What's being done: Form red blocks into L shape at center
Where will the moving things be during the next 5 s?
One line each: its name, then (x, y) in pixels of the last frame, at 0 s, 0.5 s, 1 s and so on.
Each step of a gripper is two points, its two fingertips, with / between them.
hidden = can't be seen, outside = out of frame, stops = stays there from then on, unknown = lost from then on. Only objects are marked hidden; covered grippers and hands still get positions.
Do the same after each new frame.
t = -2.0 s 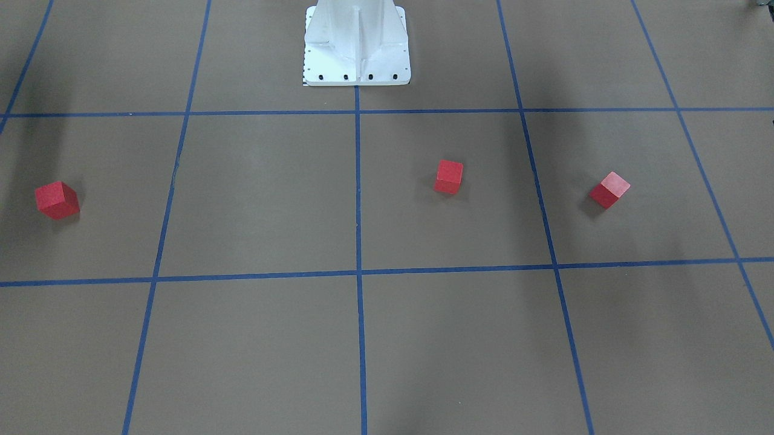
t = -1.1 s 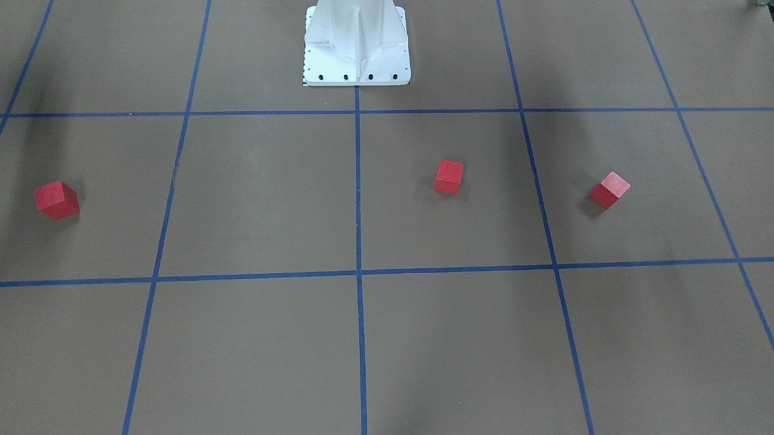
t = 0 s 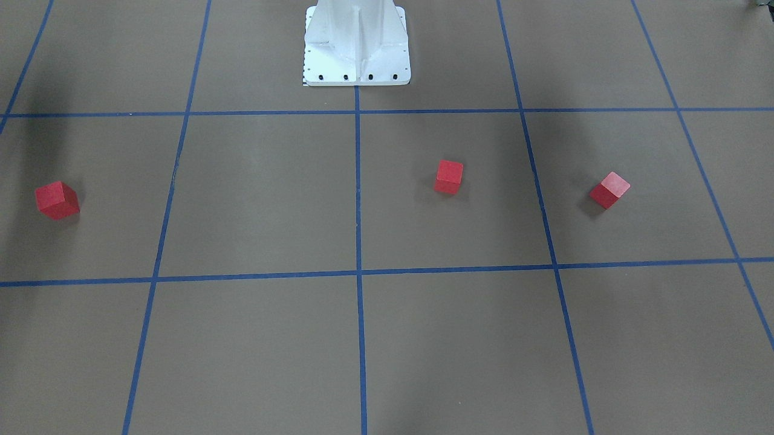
red cube block: (57, 199) (57, 199) (57, 199) (57, 199) (57, 199) (76, 207) (106, 212) (220, 198) (334, 183) (354, 175) (357, 172)
robot's right gripper: outside (24, 185)/outside (60, 186)/(10, 198) (67, 186)/(18, 198) (74, 185)/(28, 197) (76, 191)/(49, 199) (111, 205)/(83, 214) (234, 200)/(206, 205) (346, 181)/(321, 180) (369, 173)/(345, 171) (369, 169)/(346, 168)

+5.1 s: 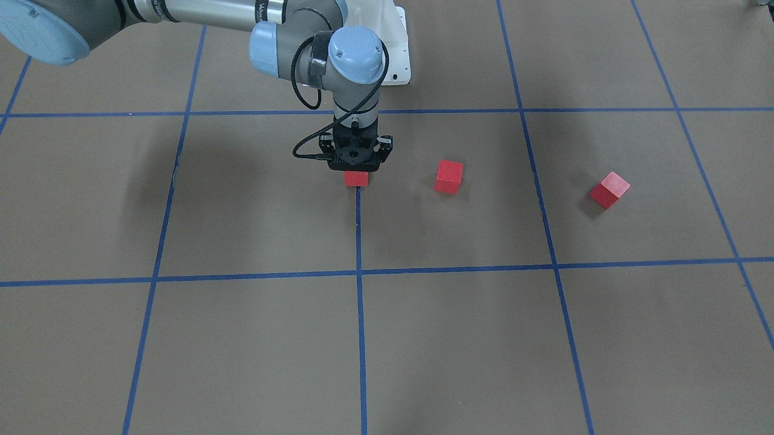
robot's left gripper: outside outside outside outside outside/(765, 164) (695, 189)/(649, 166) (570, 178)/(529, 162) (499, 168)/(461, 157) (468, 158)/(429, 148) (472, 168)/(434, 157) (471, 183)/(432, 173)
robot's right gripper: (369, 169)/(346, 167) (373, 168)/(344, 166) (382, 166)/(341, 164) (331, 199)/(282, 200) (147, 244)/(86, 254) outside outside outside stops

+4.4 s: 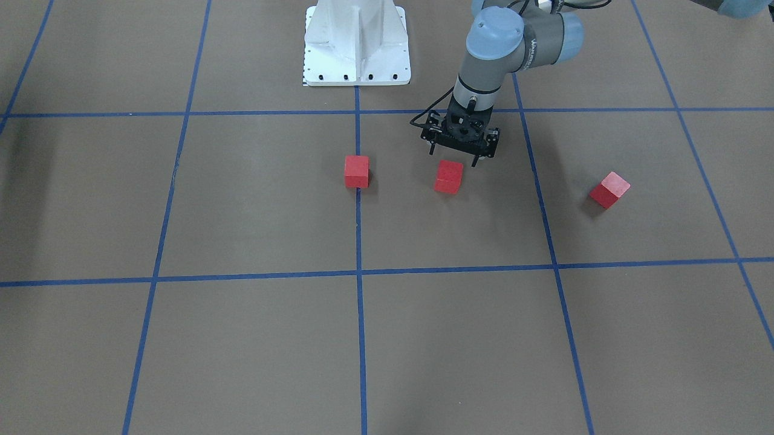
red cube block: (449, 176) (449, 176) (449, 176) (445, 178) (432, 182) (412, 186) (384, 192) (356, 198) stops
robot's left gripper: (471, 165)/(433, 154) (471, 181)/(432, 172) (470, 184)/(434, 176) (459, 180)/(436, 174) (453, 180)/(429, 174) (410, 197)/(385, 193) (373, 210)/(347, 207) (362, 201)/(337, 199) (366, 203)/(341, 203) (366, 203)/(342, 203) (362, 198)/(338, 198)

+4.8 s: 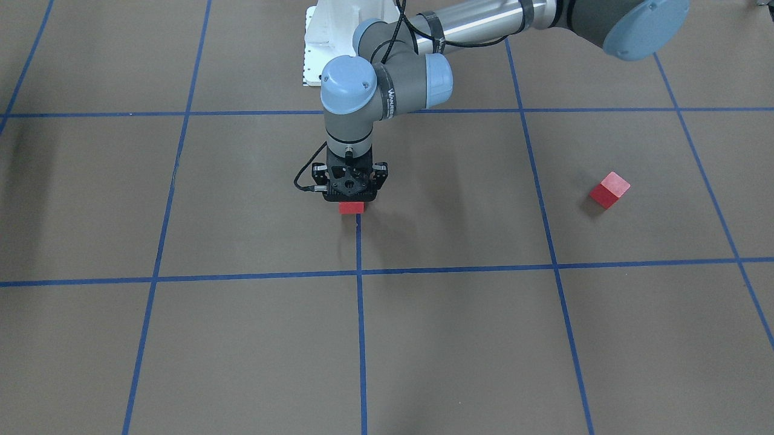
robot's left gripper: (363, 199)/(339, 199) (366, 196)/(341, 196) (369, 193)/(345, 193) (369, 192)/(345, 191) (368, 191)/(344, 190) (368, 191)/(344, 190) (367, 191)/(343, 190) (367, 191)/(344, 190) (370, 191)/(342, 190) (375, 189)/(334, 188) (403, 167)/(360, 160)

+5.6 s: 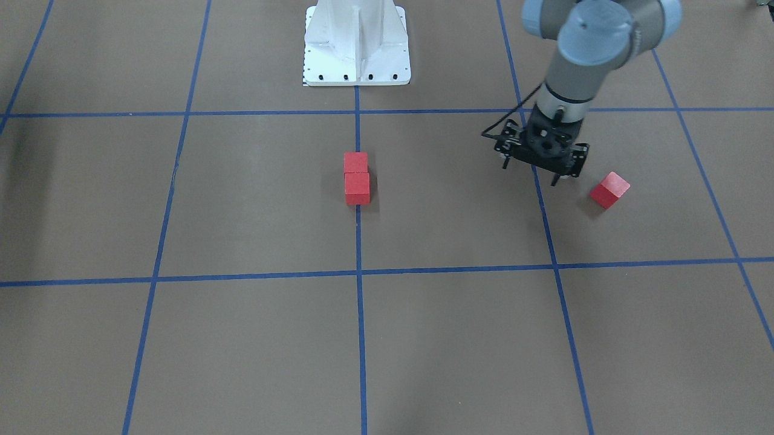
red cube block: (610, 190) (610, 190) (610, 190) (610, 190) (610, 190) (610, 190) (610, 190) (610, 190) (607, 191) (601, 194) (588, 206)
robot's left gripper: (551, 183)/(507, 168) (634, 196)/(592, 175) (653, 201)/(614, 179) (652, 198)/(613, 177) (642, 195)/(604, 174) (635, 194)/(598, 173) (634, 194)/(597, 173) (628, 194)/(598, 176) (623, 193)/(602, 181) (613, 196)/(592, 183) (589, 214)/(568, 198)

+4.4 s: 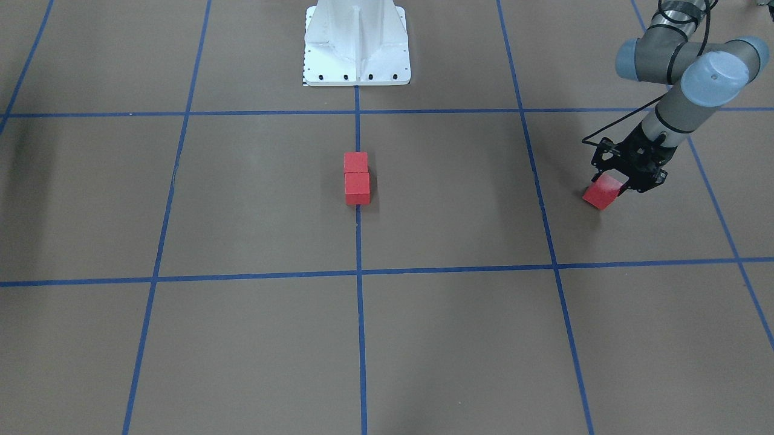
red cube block: (603, 192) (590, 204) (577, 216) (557, 221) (523, 210) (488, 198) (454, 192) (420, 187) (393, 183) (388, 179) (385, 178)
robot's left gripper: (616, 194)/(595, 182) (591, 210)/(570, 195) (585, 228)/(564, 208) (585, 231)/(563, 211) (548, 222)/(530, 201) (505, 210)/(493, 187) (443, 206)/(440, 183) (407, 201)/(406, 179) (399, 195)/(398, 173) (394, 192)/(393, 171) (390, 190)/(388, 169)

